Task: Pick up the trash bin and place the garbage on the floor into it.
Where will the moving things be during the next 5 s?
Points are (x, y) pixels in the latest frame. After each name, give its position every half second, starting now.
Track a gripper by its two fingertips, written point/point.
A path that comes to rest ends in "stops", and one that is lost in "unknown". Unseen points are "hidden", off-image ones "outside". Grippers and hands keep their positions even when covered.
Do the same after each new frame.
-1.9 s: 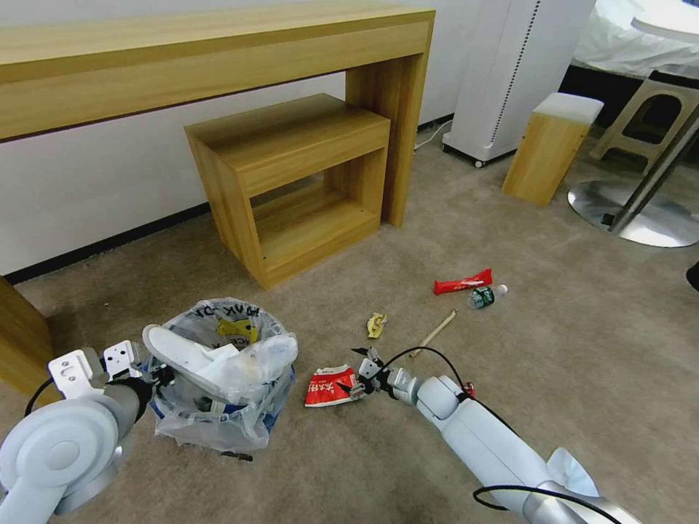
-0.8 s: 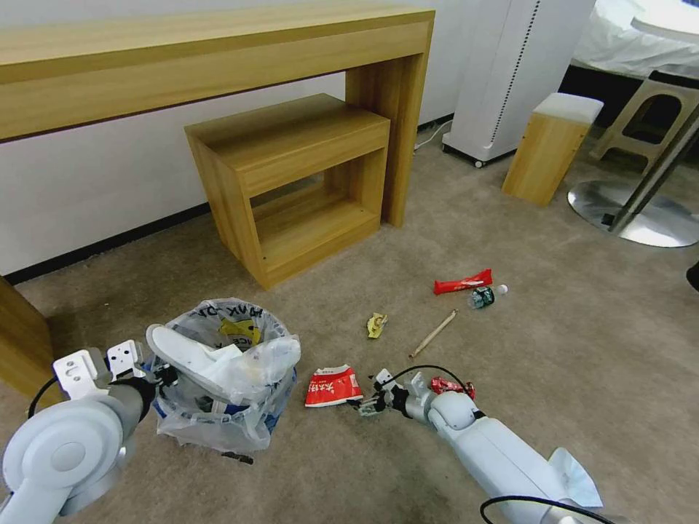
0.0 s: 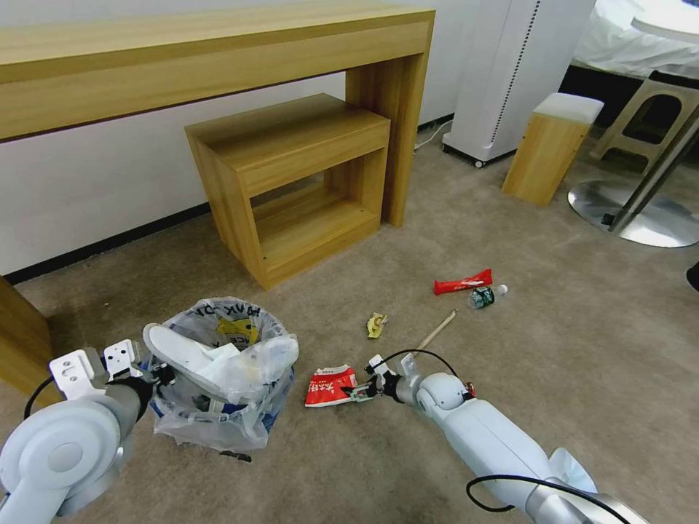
flattened red paper cup: (333, 388) (333, 388) (333, 388) (333, 388) (333, 388) (333, 388) (333, 393) (332, 421) (332, 424) (327, 428) (321, 434)
crushed red can: (452, 389) hidden hidden hidden hidden (452, 389) (453, 394) (460, 421) stops
robot's left gripper: (170, 366)/(170, 366) (173, 366)/(173, 366) (171, 363)/(171, 363) (174, 365)/(174, 364) (173, 364)/(174, 364) (173, 363)/(173, 363) (174, 365)/(174, 364) (172, 365)/(172, 364) (171, 364)/(171, 364) (168, 364)/(169, 363) (154, 365)/(154, 364)
robot's right gripper: (366, 371)/(342, 390) (363, 365)/(344, 391) (352, 367)/(339, 397) (358, 362)/(349, 394) (357, 352)/(347, 384) (355, 337)/(341, 368) (360, 341)/(345, 372) (358, 345)/(343, 376) (353, 358)/(344, 392) (352, 370)/(350, 405) (345, 378)/(344, 413)

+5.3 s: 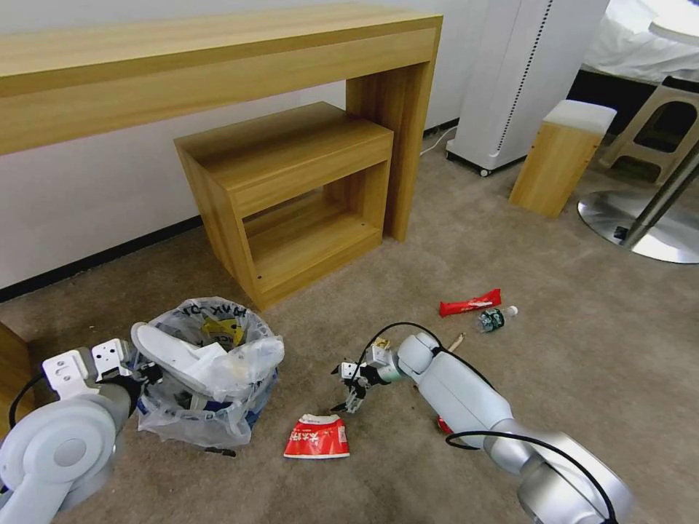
flattened red paper cup: (318, 438) (318, 438) (318, 438) (318, 438) (318, 438) (318, 438) (317, 443) (321, 453) (323, 453) (325, 429) (336, 380)
robot's right gripper: (334, 374)/(334, 410) (332, 375)/(335, 412) (315, 378)/(315, 415) (307, 392)/(310, 431) (311, 406)/(313, 446) (315, 397)/(305, 435) (311, 419)/(304, 450) (318, 440)/(317, 463) (321, 441)/(320, 452) (322, 421)/(322, 422) (331, 382)/(331, 382)

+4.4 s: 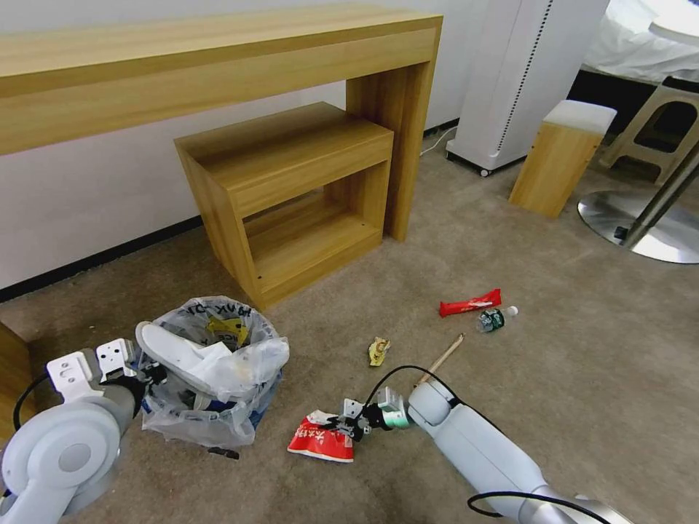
trash bin with plastic liner: (212, 374) (217, 376) (227, 380) (246, 384) (264, 389) (269, 390) (269, 389) (272, 389) (275, 389) (275, 389) (268, 387)
flattened red paper cup: (323, 439) (334, 390) (332, 350) (314, 325) (295, 299) (271, 331) (282, 349) (276, 345) (269, 348) (264, 352) (258, 350)
robot's left gripper: (159, 363)/(160, 363) (162, 365)/(163, 365) (185, 365)/(186, 365) (210, 367)/(210, 367) (216, 370)/(216, 370) (222, 369)/(222, 369) (221, 367)/(222, 367) (226, 367)/(226, 367) (229, 367)/(229, 367) (228, 367)/(228, 367) (223, 367)/(223, 367)
robot's right gripper: (322, 426)/(322, 427) (329, 398)/(329, 398) (353, 314)/(353, 315) (345, 277)/(345, 278) (306, 287)/(306, 287) (283, 322)/(283, 322) (291, 337)/(291, 338) (285, 331)/(285, 331) (269, 337)/(269, 339) (273, 321)/(271, 354) (304, 274)/(296, 328)

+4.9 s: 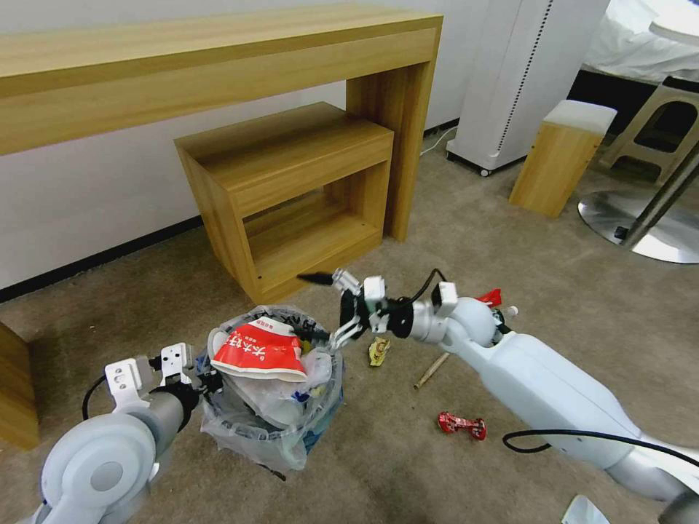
trash bin with plastic liner: (271, 388) (257, 385) (245, 383) stops
flattened red paper cup: (261, 350) (247, 348) stops
crushed red can: (461, 426) (461, 426) (461, 426) (451, 421) (442, 417) (435, 415) (431, 414) (432, 419) (434, 429) (435, 434) (436, 436)
robot's left gripper: (225, 367)/(225, 367) (212, 367)/(212, 367) (193, 365)/(193, 365) (201, 368)/(201, 368) stops
robot's right gripper: (297, 287)/(291, 341) (362, 231)/(332, 267) (453, 221)/(411, 244) (532, 242)/(480, 261) (522, 252)/(472, 269) (517, 265)/(469, 283) (519, 266)/(469, 284) (519, 268)/(469, 285) (518, 269)/(468, 286) (496, 287)/(452, 309) (499, 313)/(461, 341)

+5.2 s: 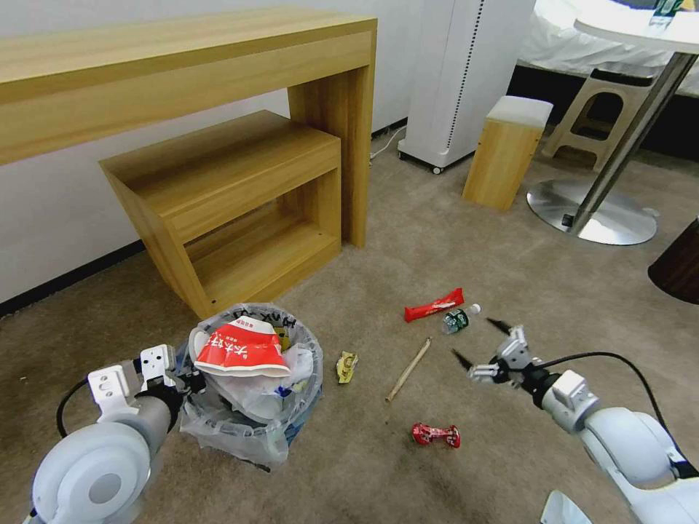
crushed red can: (436, 436) (436, 436) (436, 436) (436, 436) (436, 436) (436, 436) (436, 436) (436, 436) (436, 436) (426, 395) (402, 344)
robot's right gripper: (482, 325)/(450, 358) (442, 359)/(429, 399) (433, 393)/(429, 434) (445, 405)/(445, 446) (449, 412)/(449, 453) (452, 409)/(447, 446) (440, 407)/(436, 445) (434, 418)/(433, 450) (435, 434)/(435, 445) (433, 421)/(433, 425) (409, 326)/(407, 329)

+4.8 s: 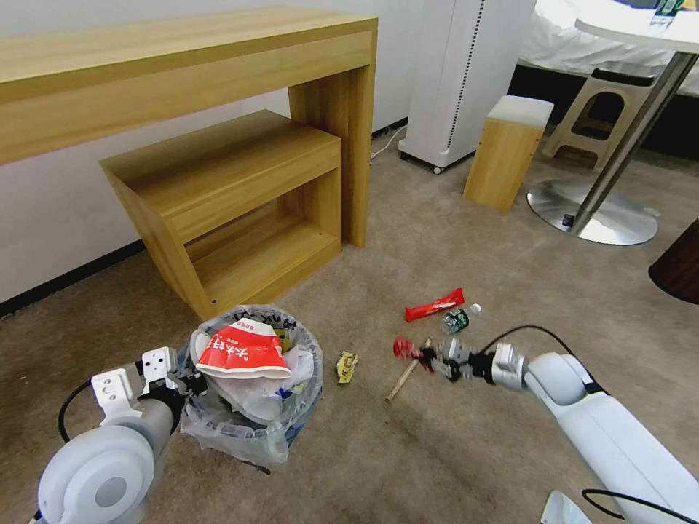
trash bin with plastic liner: (251, 384) (259, 390) (268, 396) (275, 402) (277, 404) (276, 402) (276, 401) (271, 398) (265, 394) (264, 393) (253, 391)
flattened red paper cup: (244, 350) (251, 355) (258, 359) (265, 363) (267, 366) (267, 363) (268, 364) (264, 362) (258, 359) (257, 359) (247, 357)
crushed red can: (416, 354) (381, 330) (347, 305) (314, 297) (288, 349) (273, 385) (272, 408) (257, 426) (252, 423) (251, 423) (240, 420)
robot's left gripper: (202, 366)/(202, 366) (207, 371)/(207, 371) (218, 377)/(218, 377) (227, 381)/(227, 381) (231, 383)/(231, 383) (229, 381)/(229, 381) (229, 381)/(229, 381) (226, 379)/(227, 379) (218, 375)/(219, 375) (216, 373)/(216, 373) (213, 374)/(213, 374)
robot's right gripper: (416, 359)/(415, 363) (386, 289)/(384, 292) (335, 257)/(334, 261) (309, 309)/(308, 314) (283, 340)/(282, 345) (267, 384)/(267, 390) (276, 377)/(275, 410) (292, 336)/(288, 396) (460, 211)/(422, 236) (553, 236)/(501, 254) (558, 241)/(504, 260)

